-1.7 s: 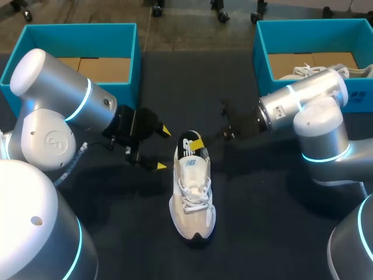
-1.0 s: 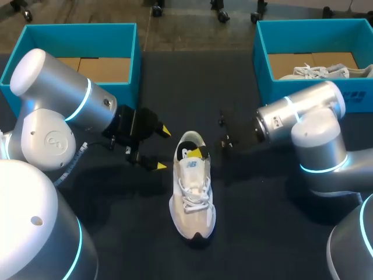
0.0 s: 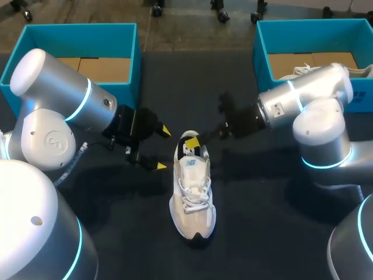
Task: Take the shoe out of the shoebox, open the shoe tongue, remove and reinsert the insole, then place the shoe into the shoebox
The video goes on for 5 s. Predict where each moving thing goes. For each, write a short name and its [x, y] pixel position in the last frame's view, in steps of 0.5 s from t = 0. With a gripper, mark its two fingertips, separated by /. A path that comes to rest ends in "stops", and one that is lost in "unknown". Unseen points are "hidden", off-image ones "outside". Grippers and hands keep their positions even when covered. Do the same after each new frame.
robot's left gripper: [167, 138]/[164, 166] [167, 138]/[164, 166] [167, 138]/[164, 166] [166, 137]/[162, 165] [153, 125]/[147, 154] [143, 110]/[137, 138] [136, 103]/[130, 130] stops
robot's right gripper: [187, 147]/[189, 145] [194, 136]/[198, 133] [198, 137]/[199, 137] [200, 144]/[200, 144] [199, 142]/[199, 142] [200, 140]/[200, 140] [186, 143]/[186, 143] [186, 142]/[186, 142] [186, 149]/[186, 149] [189, 160]/[189, 160] [187, 158]/[187, 158]

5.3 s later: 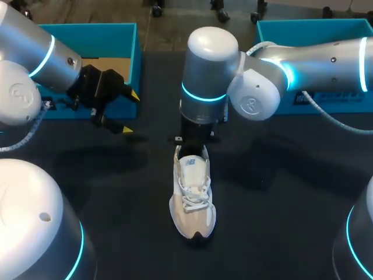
robot's right gripper: [189, 164]/[189, 164] [189, 162]/[189, 162] [193, 165]/[193, 165] [189, 166]/[196, 166] [178, 165]/[208, 166] [174, 161]/[206, 162] [173, 160]/[207, 161] [175, 165]/[208, 167] [189, 167]/[196, 167] [192, 170]/[195, 170] [185, 162]/[200, 159]

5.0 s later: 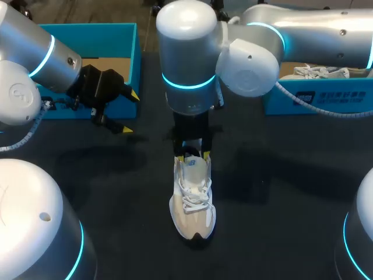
white sneaker: [193, 187] [193, 187] [193, 187] [193, 187] [193, 187] [193, 187] [194, 186] [198, 172] [206, 149] [219, 133] [236, 121]
black insole: [192, 186] [192, 186] [192, 186] [192, 186] [192, 186] [193, 186] [193, 185] [198, 172] [205, 149] [218, 134] [235, 122]
robot's right gripper: [185, 162]/[200, 159] [182, 149]/[208, 133] [181, 145]/[205, 125] [186, 150]/[196, 124] [191, 154]/[193, 128] [192, 156]/[194, 130] [195, 148]/[196, 139] [196, 140]/[196, 135] [203, 112]/[203, 108] [219, 84]/[219, 79] [218, 81]/[219, 77]

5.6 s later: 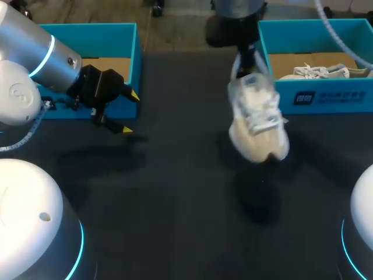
white sneaker: [257, 107] [285, 91] [313, 74] [340, 57] [348, 53] [365, 38] [371, 23] [358, 17] [347, 17] [338, 18] [330, 19]
robot's right gripper: [249, 69]/[249, 64] [300, 47]/[299, 42] [327, 26]/[327, 22] [327, 23]/[327, 19] [336, 21]/[335, 16] [355, 12]/[355, 8] [366, 1]/outside outside outside outside outside

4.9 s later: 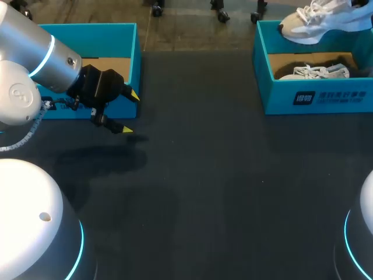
white sneaker: [330, 19] [327, 18] [325, 23] [323, 32] [322, 40] [320, 43] [318, 45] [318, 49] [319, 52] stops
black insole: hidden hidden [325, 29] [323, 37] [321, 45] [320, 47] [318, 50] [318, 54] [319, 57] stops
robot's right gripper: outside [372, 11]/outside [370, 19]/outside [369, 29]/outside [366, 37]/[371, 36] [364, 39]/[369, 38] [360, 40]/[365, 39] [360, 44]/[365, 43] [361, 50]/[365, 49] [361, 54]/[365, 54] [358, 55]/[363, 55]

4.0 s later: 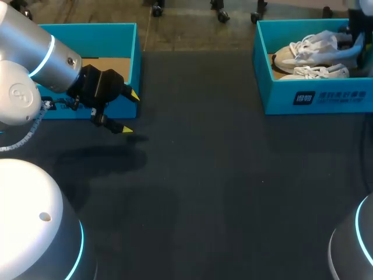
robot's left gripper: [136, 103]/[130, 130] [136, 103]/[130, 130] [136, 103]/[130, 130] [136, 103]/[130, 130] [136, 103]/[130, 130] [136, 103]/[130, 130] [136, 103]/[130, 130] [136, 103]/[130, 130] [136, 103]/[131, 130] [132, 96]/[130, 121] [121, 86]/[132, 107]
robot's right gripper: [361, 50]/[365, 49] [361, 54]/[365, 54] [358, 55]/[363, 55] [347, 52]/[366, 50] [344, 43]/[371, 40] [341, 35]/[369, 32] [337, 33]/[366, 28] [329, 32]/[359, 28] [329, 33]/[360, 29] [329, 34]/[360, 30] [331, 40]/[363, 38]

